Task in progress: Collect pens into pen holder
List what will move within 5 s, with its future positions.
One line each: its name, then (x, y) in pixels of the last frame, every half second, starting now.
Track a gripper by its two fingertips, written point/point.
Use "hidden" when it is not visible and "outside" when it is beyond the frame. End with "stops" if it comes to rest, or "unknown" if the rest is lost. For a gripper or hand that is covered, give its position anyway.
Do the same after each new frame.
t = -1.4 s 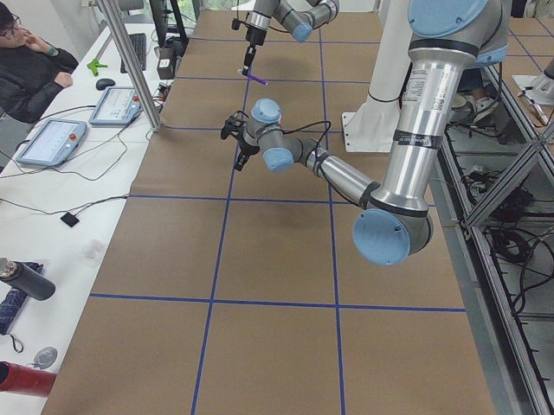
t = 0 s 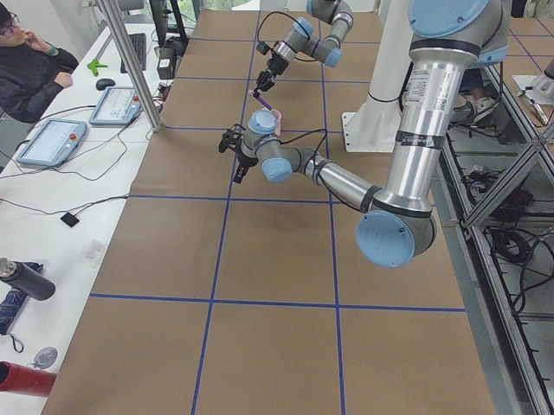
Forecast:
purple pen: (261, 101) (263, 107) (265, 112) (266, 118) (267, 123) stops
robot's left gripper: (237, 182)/(243, 170) (237, 183)/(243, 171) (237, 185)/(243, 172) (236, 185)/(243, 172) (231, 186)/(238, 172) (212, 194)/(224, 177) (195, 223)/(210, 202) (200, 280)/(212, 253) (209, 313)/(219, 284) (203, 309)/(212, 278) (210, 304)/(217, 273)
robot's right gripper: (254, 98)/(253, 97) (256, 105)/(255, 104) (258, 109)/(257, 107) (260, 110)/(256, 103) (262, 96)/(257, 89) (251, 64)/(247, 58) (256, 37)/(251, 30) (270, 25)/(267, 19) (276, 24)/(274, 16) (273, 14)/(275, 7) (274, 9)/(276, 3)

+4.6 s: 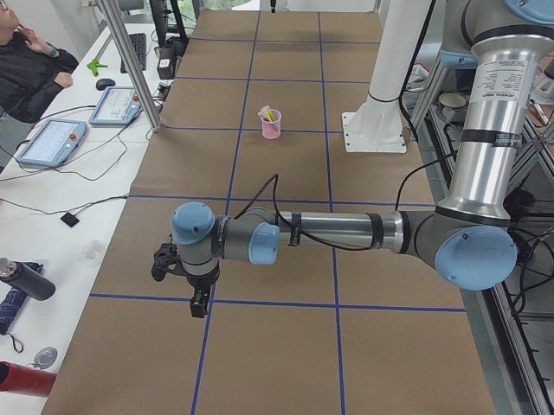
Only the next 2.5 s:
robot's left gripper: (203, 305)/(212, 273) (211, 305)/(219, 274) (213, 306)/(220, 275) (214, 308)/(221, 276) (222, 308)/(228, 276) (222, 307)/(228, 275)

